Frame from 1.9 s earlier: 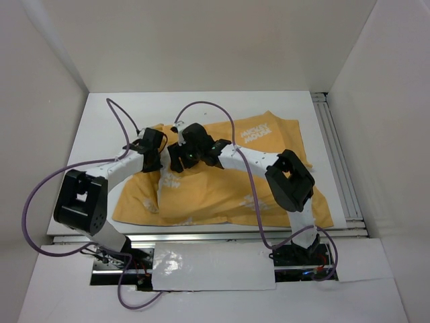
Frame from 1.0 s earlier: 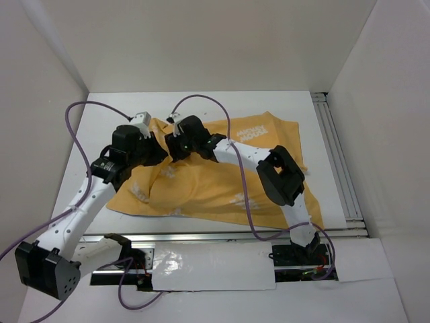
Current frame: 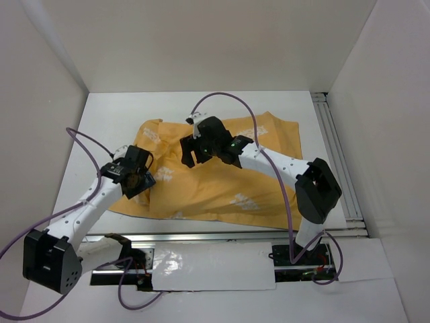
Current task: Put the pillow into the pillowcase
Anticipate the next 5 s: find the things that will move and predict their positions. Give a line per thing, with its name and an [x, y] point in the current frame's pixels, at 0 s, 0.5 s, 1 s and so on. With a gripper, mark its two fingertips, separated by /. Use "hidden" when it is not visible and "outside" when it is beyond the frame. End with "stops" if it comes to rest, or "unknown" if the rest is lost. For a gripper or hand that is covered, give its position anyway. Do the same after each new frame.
yellow and blue Mickey pillowcase: [219, 172] [220, 171] [220, 167] [219, 164] [213, 165] [212, 165] [212, 165] [212, 165] [212, 165] [212, 160] [224, 146]
white pillow: hidden [218, 168] hidden hidden hidden hidden hidden hidden hidden hidden [212, 149]
robot's left gripper: [137, 192]/[150, 184] [145, 187]/[145, 187] [151, 181]/[151, 181] [142, 178]/[162, 171] [130, 152]/[150, 139] [123, 124]/[139, 112] [137, 118]/[151, 108] [153, 122]/[153, 122] [146, 116]/[146, 116] [142, 106]/[142, 106] [115, 74]/[115, 74]
robot's right gripper: [182, 161]/[197, 153] [177, 170]/[189, 162] [165, 173]/[165, 173] [166, 159]/[174, 157] [214, 128]/[235, 128] [280, 122]/[300, 132] [288, 122]/[307, 132] [286, 121]/[302, 133] [281, 120]/[296, 131] [285, 129]/[285, 129] [328, 57]/[328, 57]

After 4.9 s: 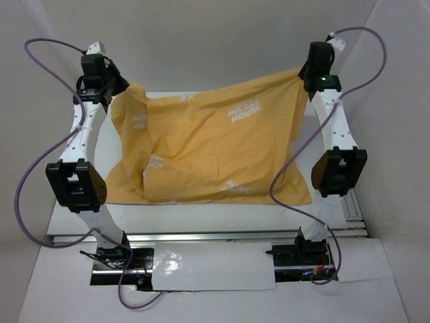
yellow and blue Mickey pillowcase: [214, 145] [270, 146] [277, 142] [261, 139] [261, 139] [260, 139] [259, 139] [259, 139] [232, 152] [218, 159] [219, 159]
robot's left gripper: [125, 81]/[125, 81] [60, 52]/[65, 49] [145, 115]/[163, 107] [167, 142]/[186, 139] [171, 153]/[172, 153] [142, 181]/[142, 181] [143, 167]/[161, 158] [161, 157]/[161, 157] [121, 164]/[121, 164] [108, 204]/[120, 184] [127, 170]/[142, 157]
robot's right gripper: [310, 73]/[310, 73] [385, 30]/[385, 30] [330, 87]/[330, 87] [329, 85]/[329, 85] [322, 93]/[322, 93] [315, 97]/[315, 97] [303, 101]/[303, 101] [304, 101]/[304, 101] [301, 109]/[301, 109] [292, 109]/[303, 112] [233, 98]/[256, 93]

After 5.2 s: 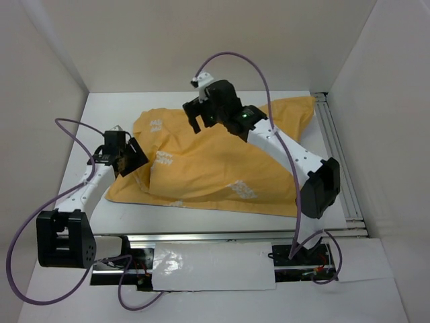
robot's left gripper: [134, 168]/[147, 160] [149, 167]/[149, 167] [149, 157]/[149, 157] [151, 153]/[151, 153] [151, 156]/[151, 156] [168, 166]/[168, 166] [131, 165]/[147, 151] [129, 144]/[146, 131] [141, 132]/[155, 120] [151, 128]/[152, 127] [152, 130]/[152, 130]
robot's right gripper: [191, 122]/[210, 109] [164, 164]/[176, 146] [165, 158]/[167, 155] [166, 143]/[166, 143] [173, 150]/[173, 150] [168, 146]/[168, 146] [164, 145]/[171, 138] [187, 126]/[207, 117] [276, 96]/[298, 101] [295, 104]/[312, 116] [293, 114]/[308, 126]

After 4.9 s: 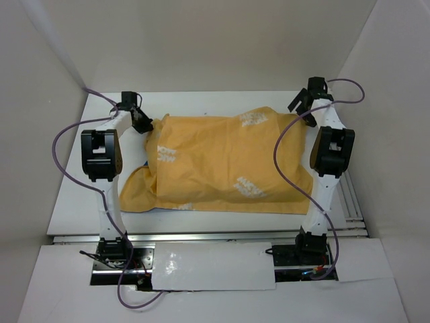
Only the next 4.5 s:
yellow and blue Mickey pillowcase: [224, 163] [223, 163] [231, 132] [221, 87] [223, 96] [216, 99] [205, 98] [211, 168] [207, 177] [207, 177]
robot's left gripper: [152, 129]/[152, 129] [152, 132]/[152, 132] [124, 78]/[124, 78] [54, 54]/[54, 54] [63, 56]/[63, 56] [96, 61]/[96, 61] [65, 92]/[65, 92] [98, 180]/[101, 171] [78, 186]/[84, 159] [95, 176]/[108, 154]
robot's right gripper: [292, 112]/[308, 124] [295, 126]/[298, 128] [319, 60]/[319, 60] [381, 2]/[381, 2] [363, 4]/[363, 4] [307, 30]/[307, 30] [329, 73]/[329, 73] [326, 137]/[337, 155] [337, 130]/[350, 152] [307, 124]/[325, 139]

